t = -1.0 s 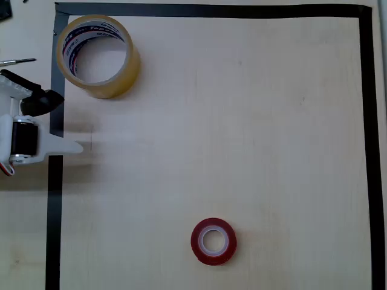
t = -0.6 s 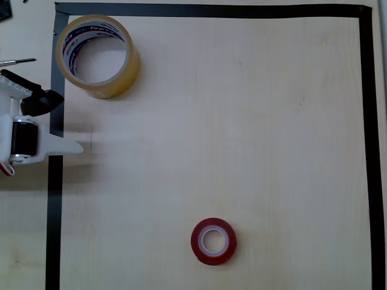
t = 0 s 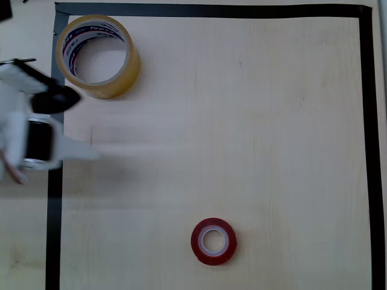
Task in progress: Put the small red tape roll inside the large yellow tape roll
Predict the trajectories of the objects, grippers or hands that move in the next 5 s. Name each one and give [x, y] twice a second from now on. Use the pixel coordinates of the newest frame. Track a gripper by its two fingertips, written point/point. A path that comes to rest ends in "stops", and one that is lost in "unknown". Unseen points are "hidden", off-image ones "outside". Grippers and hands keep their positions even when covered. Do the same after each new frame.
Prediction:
small red tape roll: [213, 242] [213, 242] [214, 242] [221, 241] [221, 241] [219, 243] [189, 234] [178, 225] [109, 104] [79, 60] [86, 50]
gripper: [99, 155]/[99, 155] [184, 195]/[193, 197] [198, 227]/[219, 235] [195, 230]/[223, 242] [187, 228]/[219, 241] [186, 235]/[218, 247] [170, 228]/[176, 231] [161, 225]/[168, 227] [83, 113]/[90, 111] [60, 75]/[66, 71] [68, 64]/[74, 60]

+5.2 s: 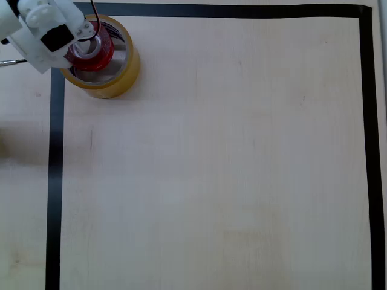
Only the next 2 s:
small red tape roll: [88, 47] [99, 58] stops
gripper: [72, 65]/[77, 61] [73, 68]/[96, 51] [68, 97]/[79, 90] [57, 145]/[61, 144] [72, 149]/[72, 149]

